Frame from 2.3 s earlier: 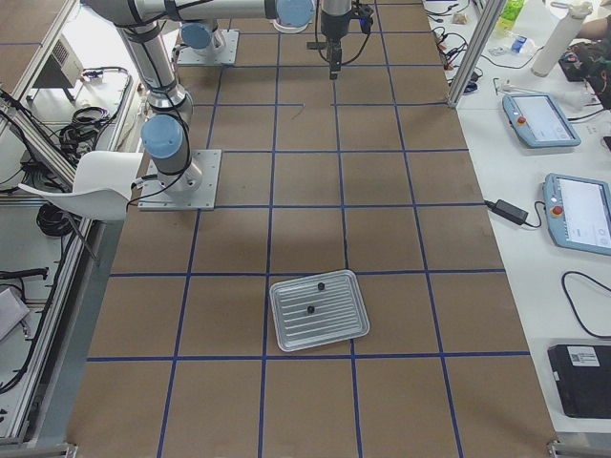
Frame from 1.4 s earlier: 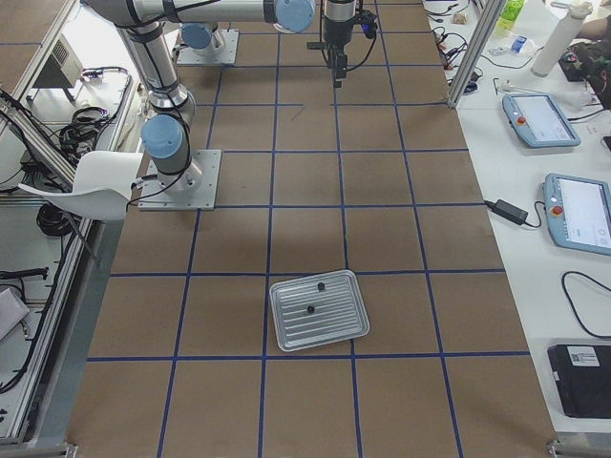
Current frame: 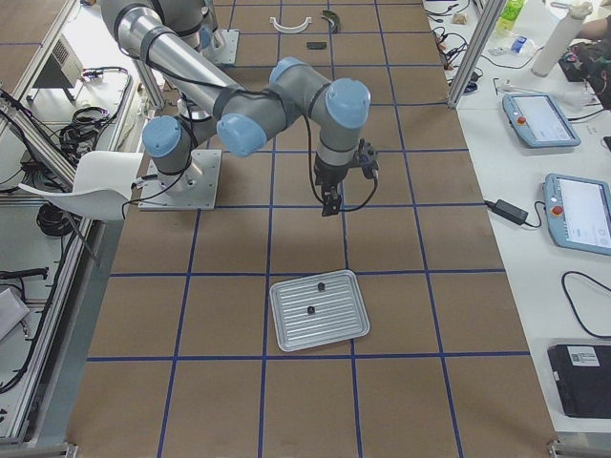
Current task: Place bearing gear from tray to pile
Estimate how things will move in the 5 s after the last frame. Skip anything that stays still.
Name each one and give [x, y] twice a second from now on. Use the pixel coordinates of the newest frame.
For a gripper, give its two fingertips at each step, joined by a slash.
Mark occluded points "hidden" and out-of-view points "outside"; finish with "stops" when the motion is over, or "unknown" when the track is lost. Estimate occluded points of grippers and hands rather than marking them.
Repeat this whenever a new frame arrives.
robot's right gripper: [320, 184]/[327, 213] [317, 258]/[324, 288] [309, 288]/[315, 319] [303, 293]/[309, 321] [307, 295]/[313, 318] [310, 298]/[315, 318] [309, 299]/[314, 316] [310, 302]/[313, 314] [310, 305]/[311, 312] [309, 289]/[311, 297] [333, 226]/[334, 233]

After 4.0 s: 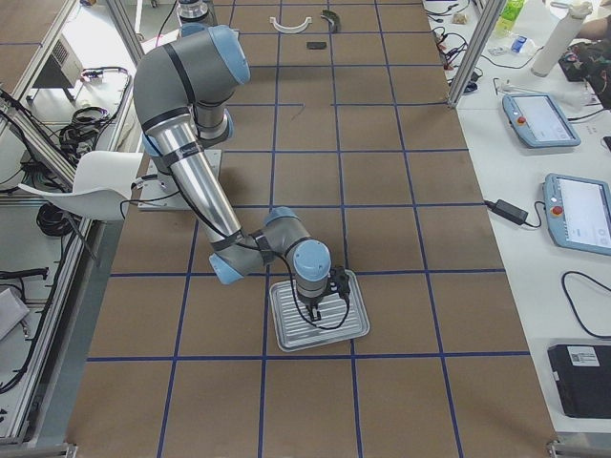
small black bearing gear: hidden hidden hidden [347, 177] [332, 125] [320, 98] [315, 94] hidden hidden hidden hidden
robot's left gripper: outside outside outside outside outside outside outside outside outside [326, 33]/[329, 47] [321, 76]/[324, 90]
robot's right gripper: [310, 305]/[311, 312] [310, 289]/[311, 297] [333, 225]/[334, 232] [339, 164]/[339, 170] [330, 111]/[329, 116] [316, 92]/[314, 96] [322, 93]/[320, 101] [334, 99]/[335, 116] [333, 138]/[342, 158] [322, 196]/[336, 220] [316, 252]/[331, 277]

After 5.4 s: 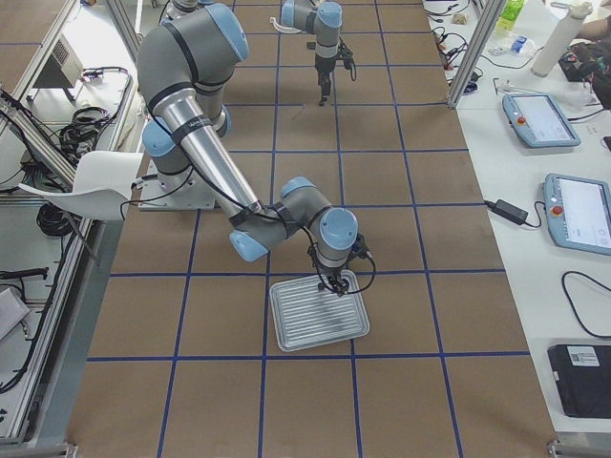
small black bearing gear: [321, 104] [322, 105] [323, 106] [323, 106] [323, 102] [323, 83] [323, 69] hidden hidden hidden hidden
small black bearing gear: [321, 285] [321, 285] [321, 285] [321, 285] hidden hidden hidden [333, 277] [332, 207] [331, 138] [327, 107]
robot's left gripper: [321, 88]/[325, 103] [321, 93]/[325, 107] [320, 96]/[323, 109] [320, 101]/[322, 108] [321, 100]/[322, 104] [324, 84]/[324, 87] [320, 57]/[321, 61] [316, 38]/[316, 42] [310, 30]/[310, 33] stops
robot's right gripper: [319, 270]/[337, 293] [320, 277]/[335, 296] [320, 279]/[332, 295] [320, 280]/[330, 294] [318, 283]/[325, 295] [317, 286]/[321, 294] [316, 286]/[319, 293] [332, 257]/[335, 264] [342, 182]/[343, 188] [334, 121]/[334, 126] [318, 90]/[317, 94]

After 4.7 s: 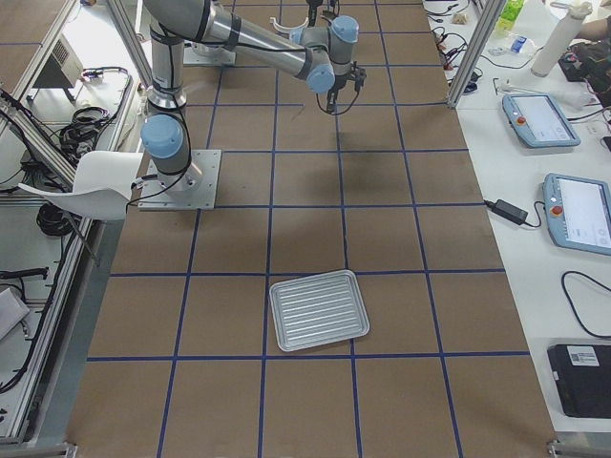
small black bearing gear: [330, 111] [324, 104] [318, 98] [315, 94] [315, 94] [315, 94] [315, 94] [315, 94] hidden hidden hidden
robot's left gripper: [308, 29]/[308, 32] [308, 25]/[308, 34] [314, 24]/[315, 35] [320, 38]/[323, 49] [322, 61]/[325, 73] [317, 78]/[319, 92] [315, 83]/[317, 97] [315, 87]/[316, 97] [317, 90]/[318, 94] [321, 74]/[322, 78] [318, 47]/[318, 50]
robot's right gripper: [327, 103]/[326, 108] [316, 87]/[315, 92] [315, 82]/[314, 92] [329, 76]/[328, 93] [340, 85]/[341, 103] [331, 76]/[335, 95] [319, 75]/[324, 94] [320, 77]/[323, 95] [317, 79]/[321, 97] [316, 81]/[319, 99] [314, 85]/[318, 103]

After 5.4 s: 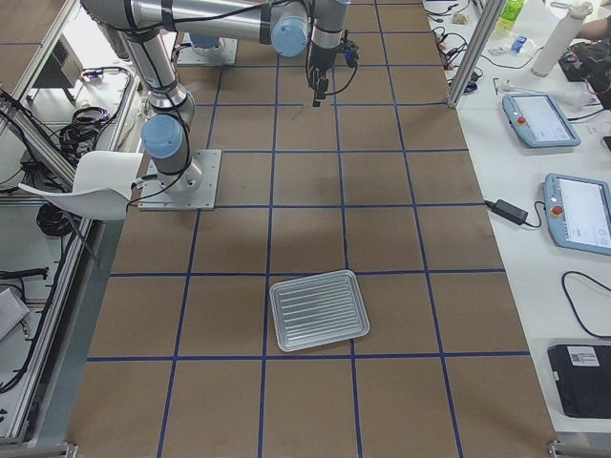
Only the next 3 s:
robot's left gripper: [310, 36]/[310, 39] [308, 34]/[308, 37] [308, 34]/[308, 39] [313, 21]/[314, 32] outside/[315, 10] outside outside
robot's right gripper: [310, 88]/[315, 106] [310, 89]/[314, 107] [310, 89]/[315, 107] [311, 88]/[316, 106] [325, 84]/[330, 102] [334, 81]/[339, 100] [338, 79]/[342, 97]

